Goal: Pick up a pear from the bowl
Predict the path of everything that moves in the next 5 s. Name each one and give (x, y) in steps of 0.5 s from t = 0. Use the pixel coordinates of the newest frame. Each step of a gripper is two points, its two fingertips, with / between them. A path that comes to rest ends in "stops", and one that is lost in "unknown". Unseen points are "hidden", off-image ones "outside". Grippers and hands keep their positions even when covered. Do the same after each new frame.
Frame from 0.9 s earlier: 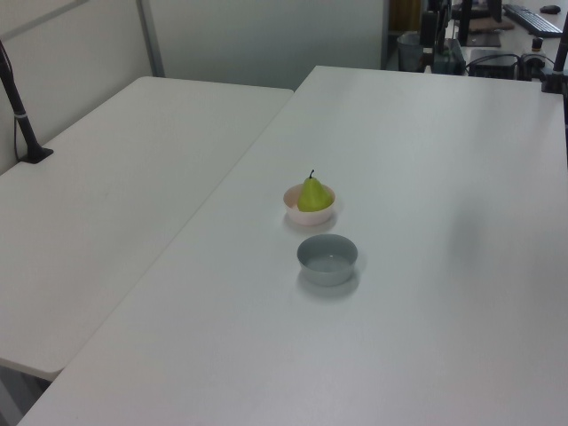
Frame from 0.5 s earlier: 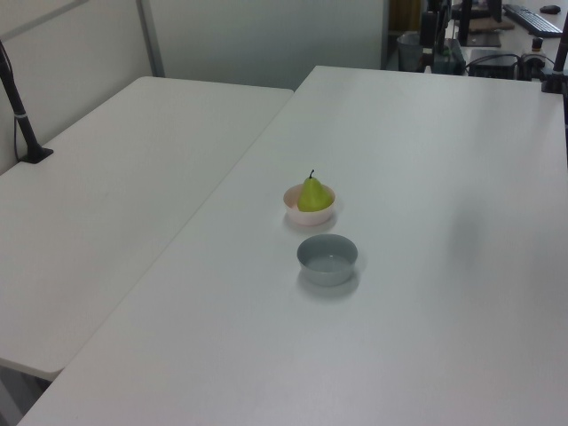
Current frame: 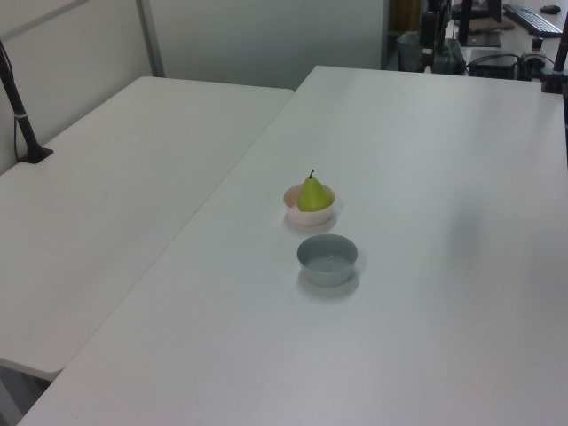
green pear: (313, 197) (313, 197) (313, 197) (313, 197) (313, 197) (313, 197) (313, 197) (313, 197) (313, 197) (311, 194) (306, 176)
gripper: (438, 49)/(428, 65) (425, 60)/(415, 77) (387, 88)/(379, 107) (358, 125)/(351, 145) (338, 154)/(331, 175) (328, 177)/(320, 198) (317, 181)/(308, 201) (316, 185)/(308, 205) (314, 189)/(308, 205) (314, 188)/(308, 204) (306, 167)/(298, 182)

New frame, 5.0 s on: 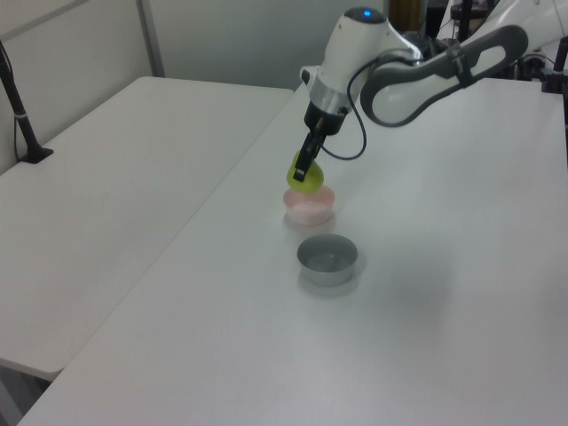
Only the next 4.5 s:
green pear: (305, 174) (314, 150) (330, 128) (333, 136) (328, 147) (328, 153) stops
gripper: (306, 165)/(298, 179) (315, 141)/(305, 155) (333, 118)/(323, 131) (335, 127)/(326, 140) (332, 138)/(322, 151) (330, 143)/(320, 157) (330, 140)/(319, 156) (330, 122)/(317, 139) (360, 93)/(347, 111) (401, 69)/(388, 86)

